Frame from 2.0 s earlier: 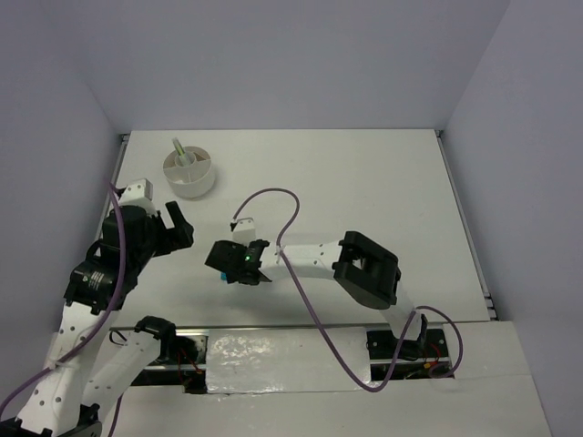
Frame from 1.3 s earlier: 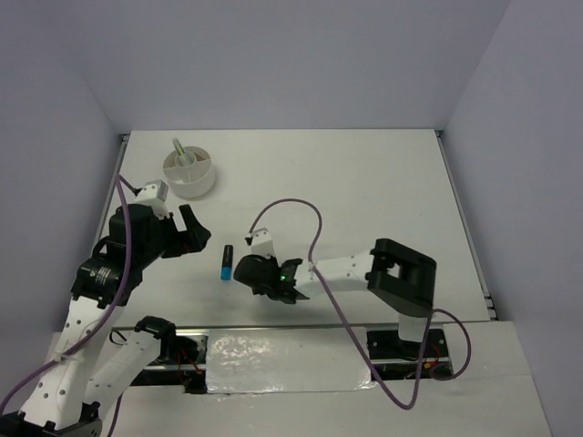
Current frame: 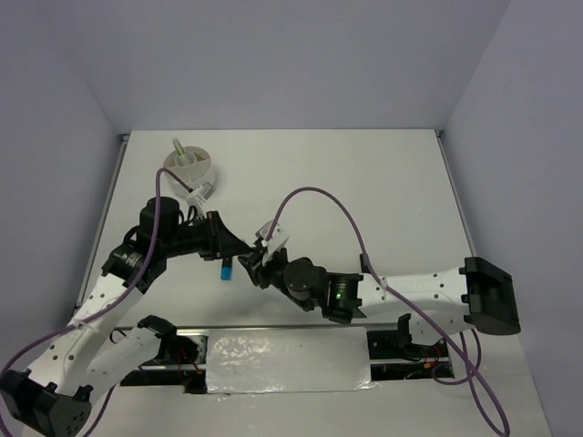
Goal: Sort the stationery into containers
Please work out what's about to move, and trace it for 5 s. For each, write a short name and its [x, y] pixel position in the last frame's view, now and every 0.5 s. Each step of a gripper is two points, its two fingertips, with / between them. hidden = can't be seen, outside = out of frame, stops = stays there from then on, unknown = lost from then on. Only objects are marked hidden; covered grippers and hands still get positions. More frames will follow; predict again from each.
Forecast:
black highlighter with blue cap: [227, 262] [227, 262] [227, 262] [227, 262] [227, 262] [227, 262] hidden hidden hidden hidden [255, 240]
robot's left gripper: [247, 248]/[249, 248] [200, 191]/[204, 189] [161, 171]/[164, 168] [164, 166]/[167, 163] [163, 177]/[173, 161] [144, 169]/[162, 143] [140, 220]/[168, 204] [140, 226]/[169, 211] [157, 224]/[185, 212] [229, 249]/[245, 239] [249, 233]/[253, 229]
robot's right gripper: [239, 257]/[248, 249] [261, 256]/[290, 238] [284, 258]/[312, 242] [289, 257]/[318, 242] [288, 254]/[317, 239] [269, 256]/[300, 250] [213, 277]/[244, 272] [228, 272]/[241, 269] [249, 276]/[255, 270] [256, 255]/[262, 247] [263, 251]/[269, 243]

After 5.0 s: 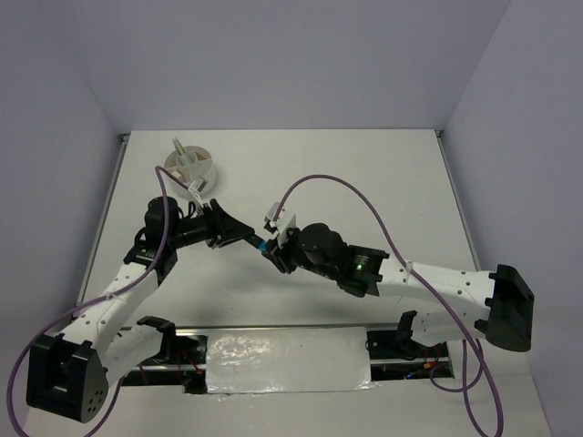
black highlighter with blue cap: [255, 241] [244, 213] [206, 163] [197, 157] [201, 161] [208, 163] [209, 164] [209, 164] [209, 164] [209, 164] hidden
black highlighter with pink cap: hidden hidden [366, 272] [366, 272] [366, 272] [366, 272] [362, 271] [356, 269] hidden [259, 252] [258, 229]
robot's left gripper: [249, 233]/[253, 229] [239, 207]/[241, 206] [196, 149]/[199, 149] [195, 144]/[199, 144] [188, 148]/[209, 152] [186, 133]/[216, 133] [193, 212]/[220, 212] [199, 214]/[224, 216] [244, 230]/[259, 229] [261, 240]/[271, 240] [263, 230]/[266, 231]
robot's right gripper: [263, 251]/[269, 243] [261, 252]/[284, 229] [305, 250]/[332, 231] [305, 261]/[330, 240] [310, 258]/[337, 241] [340, 254]/[371, 253] [350, 272]/[374, 274] [349, 277]/[358, 278] [281, 277]/[288, 271] [263, 266]/[270, 258] [259, 268]/[284, 243]

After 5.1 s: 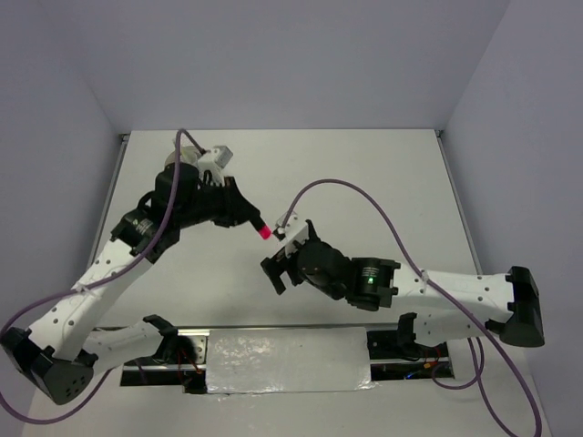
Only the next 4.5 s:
black highlighter with pink cap: [258, 224] [223, 174] hidden hidden hidden [204, 168] stops
robot's left gripper: [255, 210]/[258, 210] [196, 150]/[200, 151] [201, 141]/[204, 142] [204, 153]/[207, 154] [192, 153]/[213, 158] [179, 140]/[211, 140] [131, 200]/[167, 192] [137, 240]/[171, 231] [130, 227]/[165, 216] [123, 219]/[158, 205]
robot's right gripper: [265, 267]/[291, 243] [304, 265]/[331, 245] [309, 272]/[335, 251] [305, 276]/[331, 254] [305, 276]/[330, 254] [322, 252]/[351, 233] [447, 207]/[473, 205] [388, 226]/[425, 223] [381, 204]/[419, 207] [414, 205]/[453, 210]

